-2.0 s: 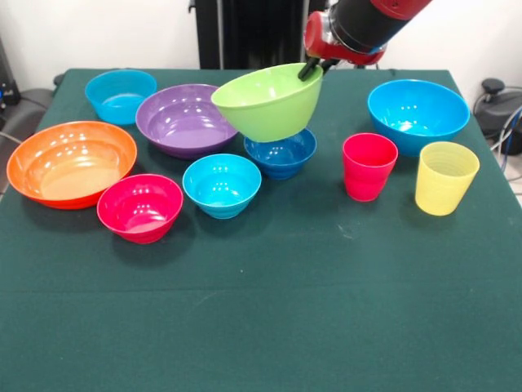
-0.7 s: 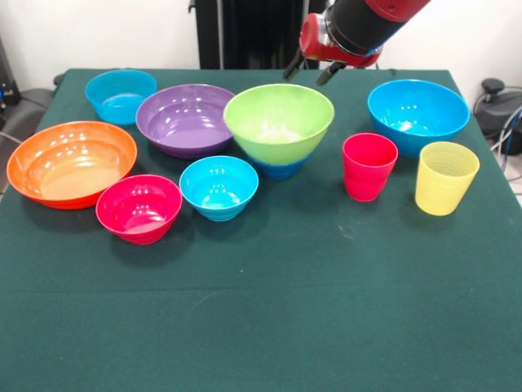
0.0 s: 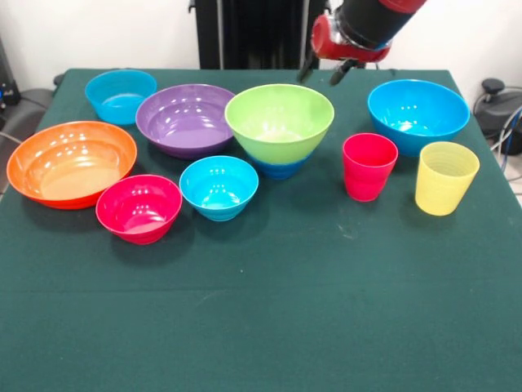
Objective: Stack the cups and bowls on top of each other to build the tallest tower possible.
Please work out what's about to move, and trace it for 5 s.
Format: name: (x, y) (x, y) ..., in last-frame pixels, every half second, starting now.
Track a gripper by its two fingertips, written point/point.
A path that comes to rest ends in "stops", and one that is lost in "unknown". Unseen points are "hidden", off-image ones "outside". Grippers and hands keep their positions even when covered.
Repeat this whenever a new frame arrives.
gripper: (329, 84)/(306, 82) (361, 64)/(341, 67) (362, 28)/(342, 30) (371, 33)/(350, 36) (403, 51)/(382, 55) (401, 52)/(379, 55) (391, 58)/(368, 60) (385, 66)/(364, 68) (385, 62)/(364, 64) (384, 56)/(363, 58) (385, 55)/(363, 57)

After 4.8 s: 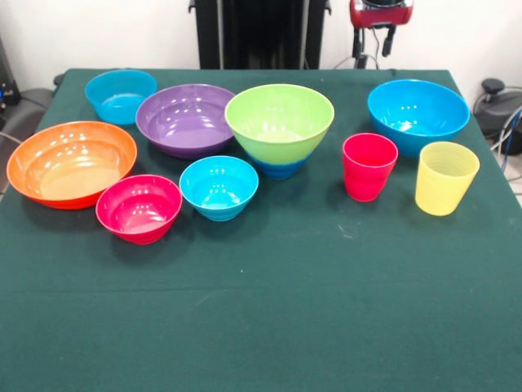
gripper: (385, 55)/(363, 57) (388, 54)/(367, 56) (387, 48)/(366, 50) (382, 42)/(363, 45) (384, 40)/(366, 44) (401, 49)/(382, 53) (403, 68)/(382, 69) (390, 76)/(368, 75) (384, 78)/(363, 76) (385, 78)/(364, 76) (396, 71)/(374, 70)

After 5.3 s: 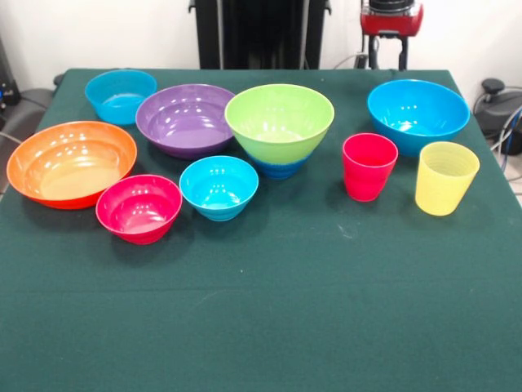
gripper: (400, 69)/(378, 68) (402, 70)/(380, 68) (405, 72)/(383, 70) (411, 74)/(390, 72) (410, 76)/(388, 75) (409, 80)/(388, 79) (404, 82)/(383, 81) (407, 78)/(386, 76) (414, 60)/(393, 59) (413, 52)/(392, 51) (409, 48)/(390, 45)

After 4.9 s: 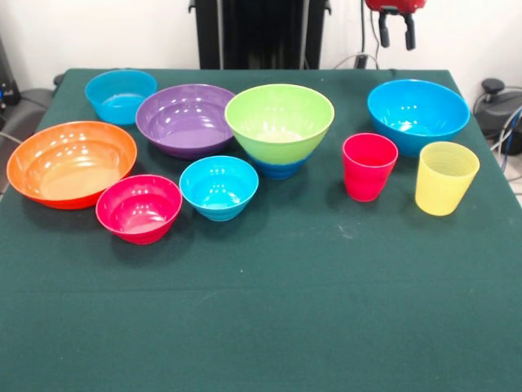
gripper: (409, 48)/(390, 46) (409, 48)/(392, 46) (405, 48)/(388, 44) (399, 49)/(383, 45) (398, 53)/(382, 50) (399, 62)/(383, 58) (403, 71)/(386, 67) (404, 75)/(387, 71) stops

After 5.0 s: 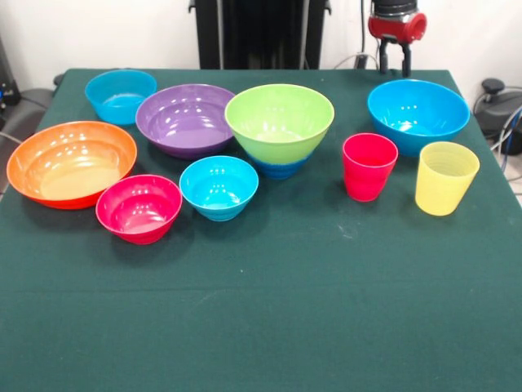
gripper: (404, 75)/(388, 72) (404, 76)/(388, 72) (404, 77)/(388, 73) (408, 78)/(391, 75) (410, 78)/(393, 75) (407, 80)/(390, 77) (402, 83)/(386, 80) (405, 82)/(388, 78) (411, 71)/(394, 68) (419, 60)/(402, 57) (417, 62)/(400, 58)

